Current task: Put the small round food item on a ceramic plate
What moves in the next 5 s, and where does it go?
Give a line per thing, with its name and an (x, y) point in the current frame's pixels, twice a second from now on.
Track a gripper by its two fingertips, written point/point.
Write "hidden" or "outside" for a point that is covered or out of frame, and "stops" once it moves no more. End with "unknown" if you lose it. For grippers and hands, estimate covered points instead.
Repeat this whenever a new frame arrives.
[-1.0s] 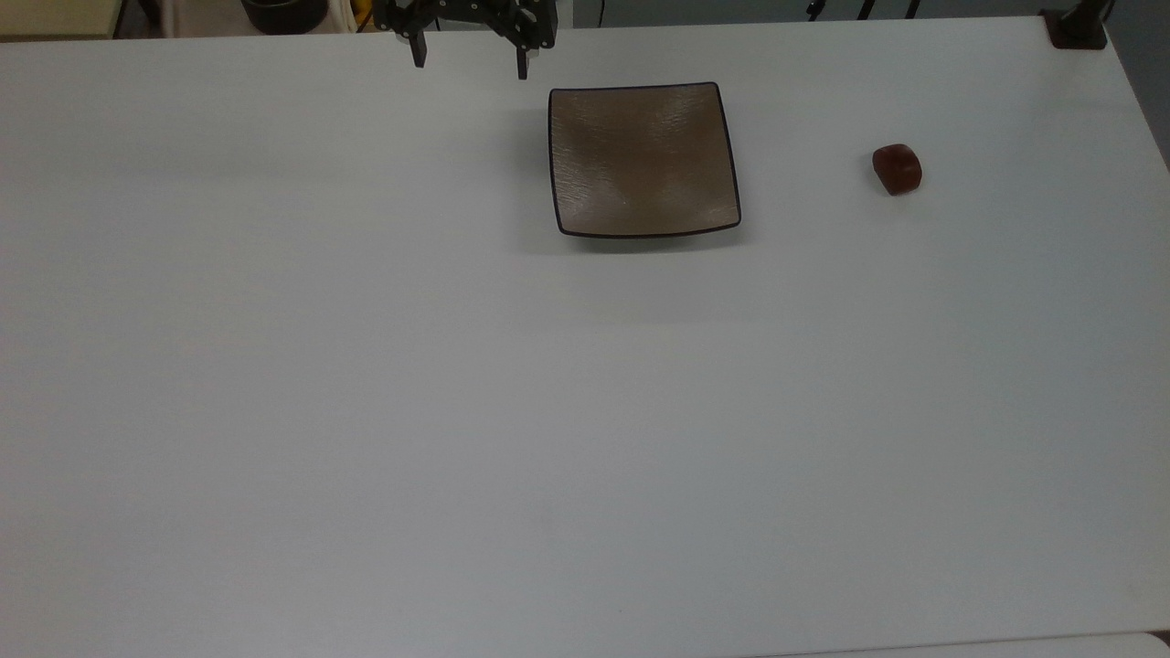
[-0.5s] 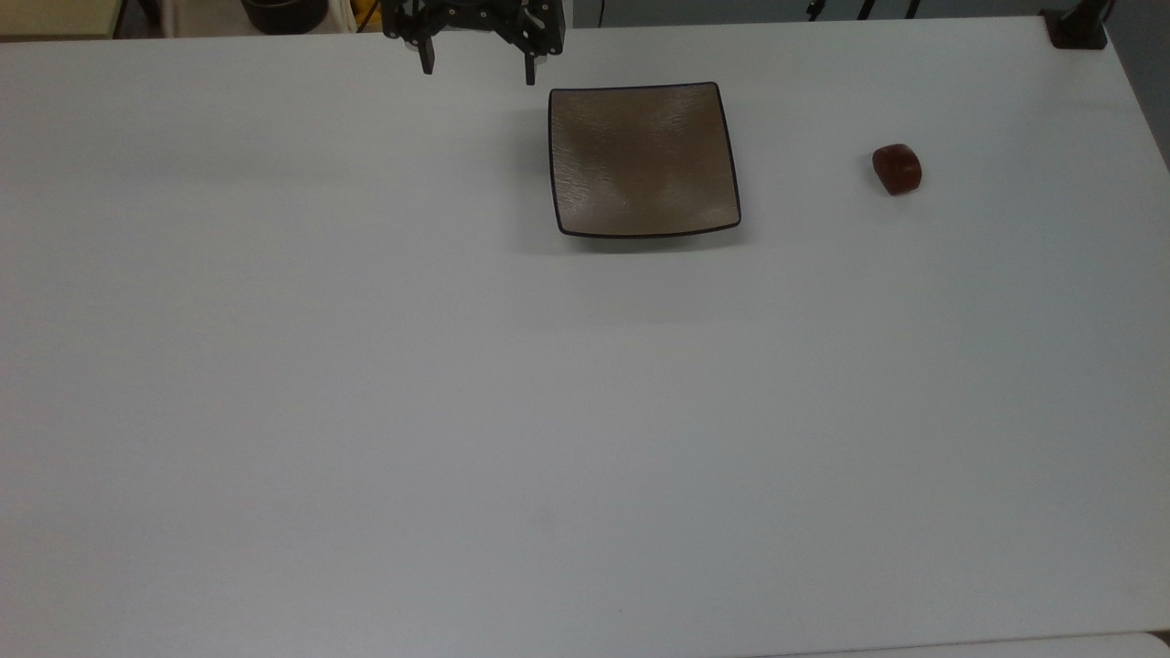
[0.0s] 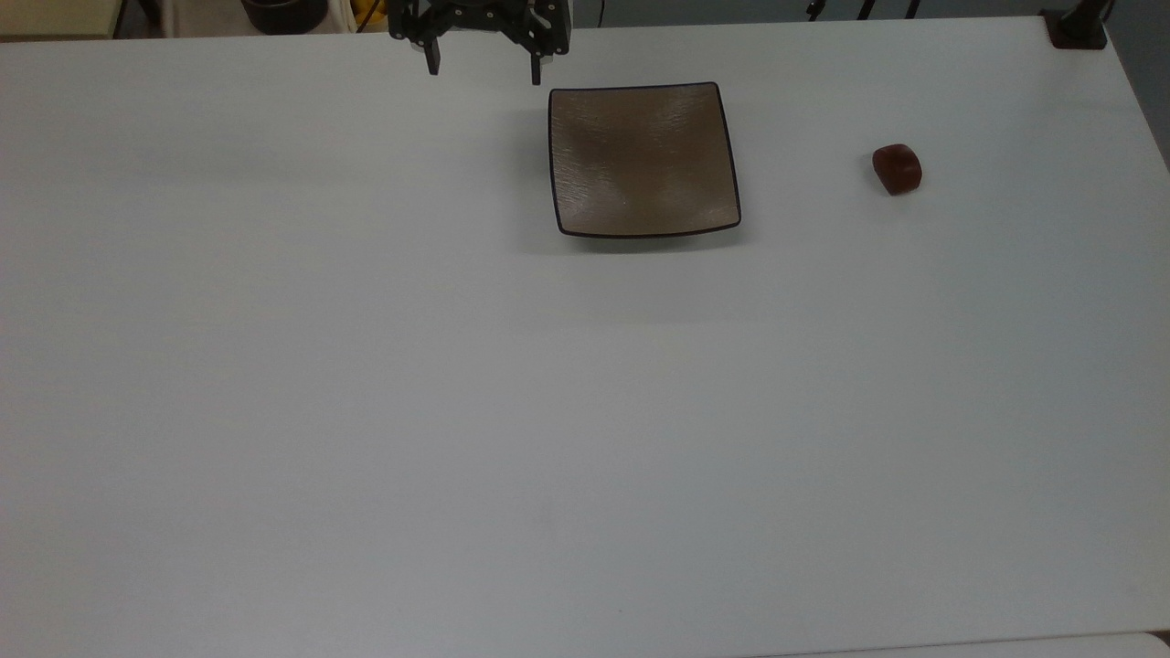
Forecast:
small reddish-brown food item: (896, 168) (896, 168) (896, 168) (896, 168) (896, 168) (896, 168) (896, 168) (898, 169) (903, 170) (913, 168) (886, 140)
gripper: (440, 68)/(532, 79) (469, 79)/(560, 86) (579, 98)/(668, 99) (721, 112)/(809, 105) (848, 122)/(936, 107) (900, 154)/(982, 139) (905, 159)/(982, 143) (888, 172)/(960, 156) (889, 174)/(946, 161) (911, 172)/(921, 170) (883, 143)/(893, 141)

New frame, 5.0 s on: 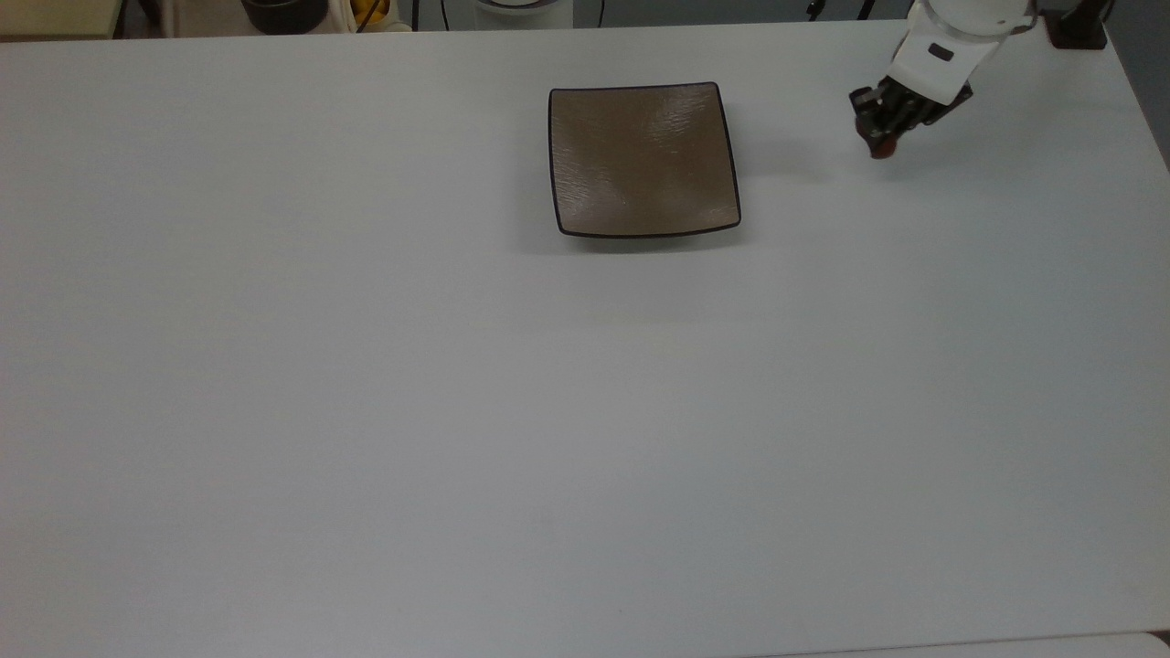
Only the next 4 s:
small reddish-brown food item: (883, 137) (773, 167) (691, 181) (648, 175) stops
gripper: (876, 141)/(887, 139) (751, 182)/(762, 182) (682, 183)/(693, 184) (630, 171)/(652, 173) (608, 163)/(680, 168) (610, 149)/(686, 154) (552, 114)/(638, 123) (403, 40)/(494, 52) (416, 69)/(505, 77)

